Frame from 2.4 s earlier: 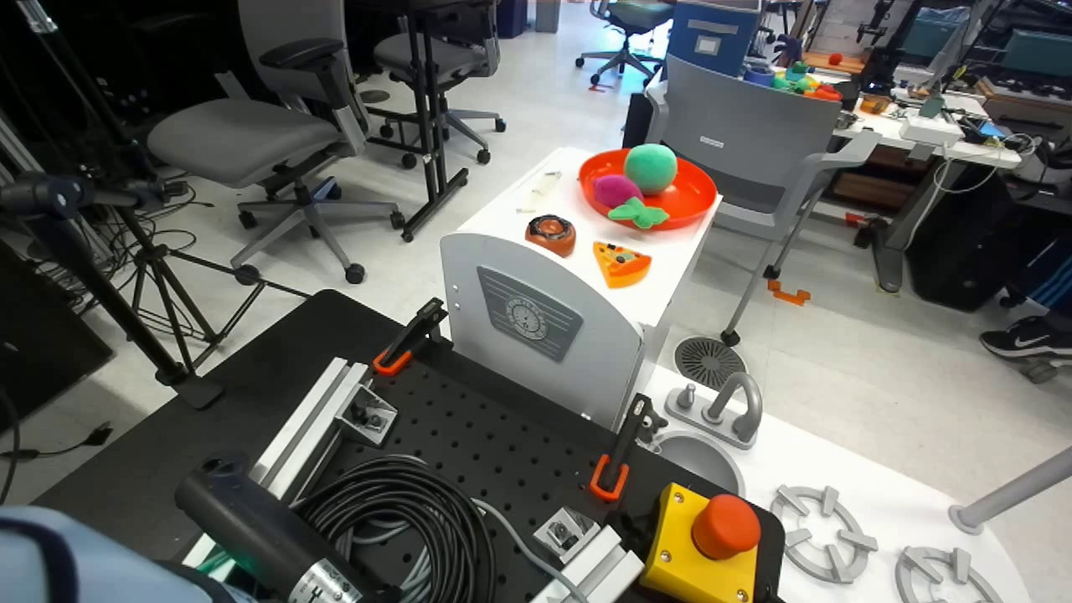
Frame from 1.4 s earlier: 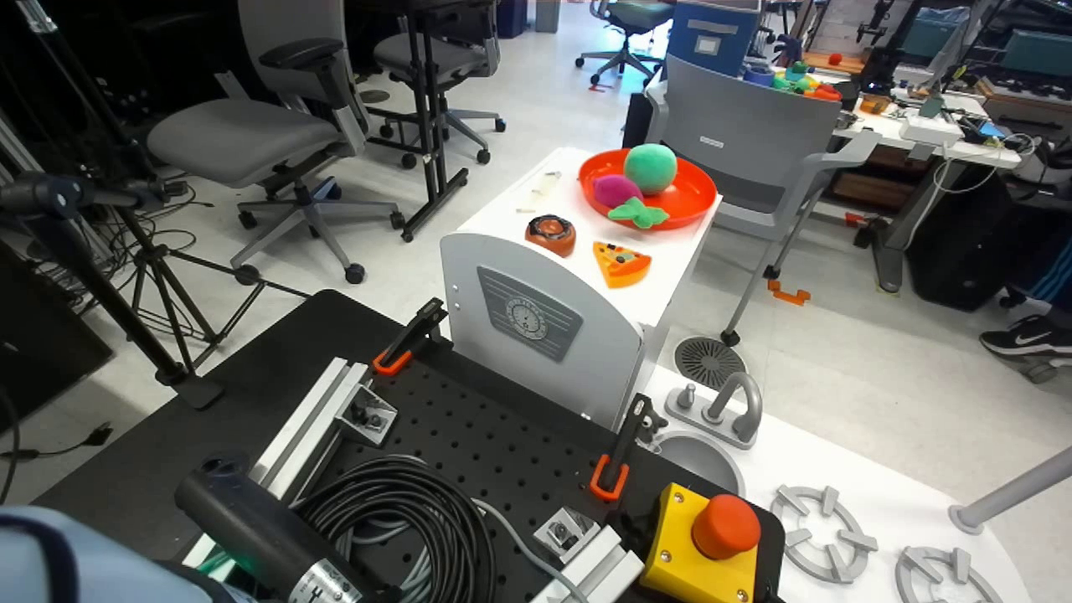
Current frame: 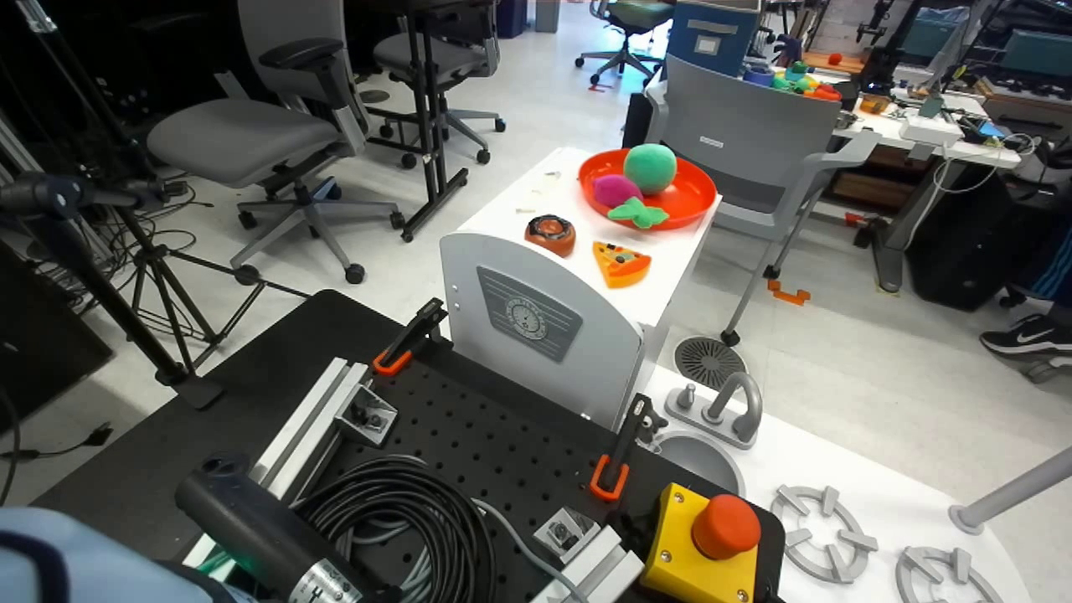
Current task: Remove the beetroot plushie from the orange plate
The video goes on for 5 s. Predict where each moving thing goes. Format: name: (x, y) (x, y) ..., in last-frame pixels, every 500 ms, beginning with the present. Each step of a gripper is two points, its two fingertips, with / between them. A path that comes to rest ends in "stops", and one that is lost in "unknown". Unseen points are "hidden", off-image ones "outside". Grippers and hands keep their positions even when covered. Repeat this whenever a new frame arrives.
gripper: (808, 10)/outside (822, 7)/(707, 1) (826, 29)/(735, 17) (819, 37)/(730, 29) (788, 18)/(703, 3) (785, 27)/(696, 13) (785, 39)/(695, 36) (753, 47)/(677, 42) (735, 58)/(664, 45) (763, 76)/(684, 73) (779, 84)/(698, 86)

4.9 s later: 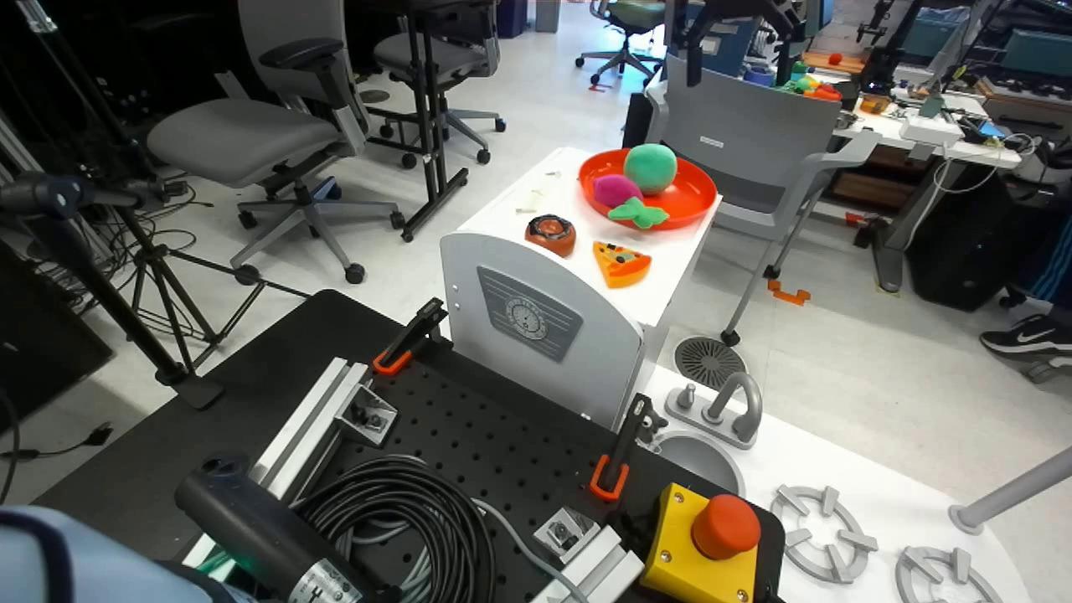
gripper: (779, 84)/(698, 86) (778, 86)/(697, 88) (726, 115)/(649, 115) (688, 145)/(619, 137) (676, 157)/(609, 143) (656, 168)/(595, 150) (655, 183)/(596, 164) (649, 200)/(591, 182) (653, 195)/(597, 177) (656, 185)/(602, 168) (647, 185)/(597, 168)

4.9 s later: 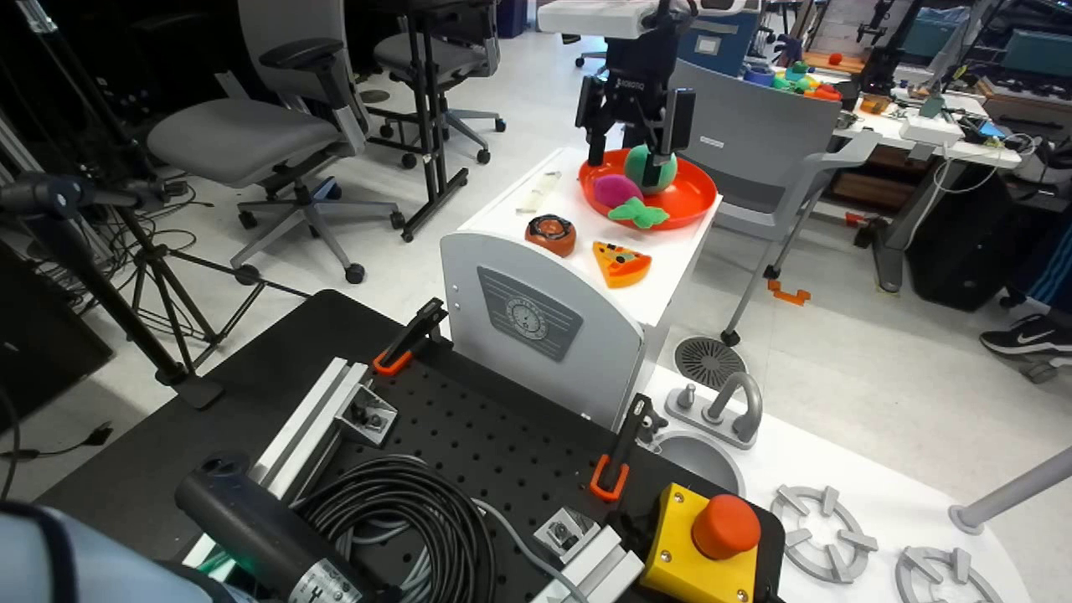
purple beetroot plushie with green leaves: (626, 199) (626, 199) (626, 199) (626, 201) (622, 191) (621, 186) (624, 178) (636, 175) (656, 183) (677, 192) (704, 210)
gripper: (647, 186)/(597, 168) (647, 186)/(597, 169) (645, 194)/(595, 177) (641, 198)/(596, 183) (626, 198)/(609, 192) (621, 194)/(614, 192) (624, 182)/(617, 180) (630, 175)/(622, 172) (644, 179)/(637, 176) (678, 199)/(671, 194) (708, 221)/(702, 215)

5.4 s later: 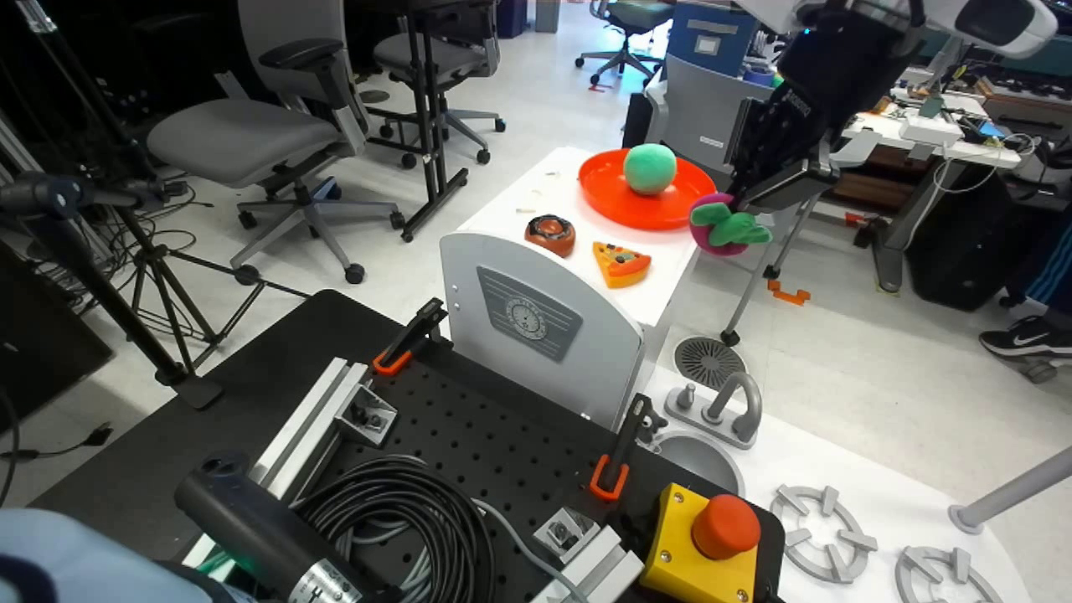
purple beetroot plushie with green leaves: (725, 224) (738, 218) (722, 287) (704, 362) (739, 441) (762, 464) stops
gripper: (725, 231)/(721, 224) (742, 226)/(740, 219) (756, 230)/(757, 225) (753, 251)/(760, 234) (751, 253)/(764, 218) (750, 253)/(763, 217) (743, 243)/(740, 207) (752, 219)/(717, 189) (747, 196)/(687, 177) (734, 190)/(671, 174) (734, 190)/(671, 174)

